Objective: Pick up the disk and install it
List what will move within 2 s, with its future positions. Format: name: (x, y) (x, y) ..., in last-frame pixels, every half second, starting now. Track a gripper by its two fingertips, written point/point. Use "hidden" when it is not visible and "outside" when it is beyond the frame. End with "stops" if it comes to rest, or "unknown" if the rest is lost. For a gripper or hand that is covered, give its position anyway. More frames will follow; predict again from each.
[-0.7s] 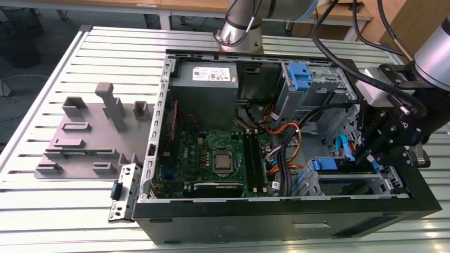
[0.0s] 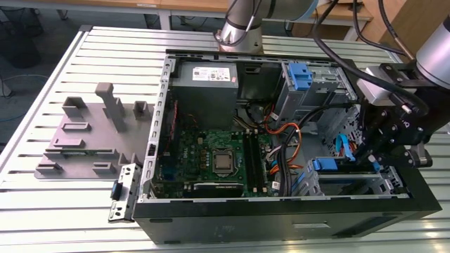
gripper: (354, 157)/(358, 164) (359, 153)/(362, 160) (361, 150)/(365, 157) stops

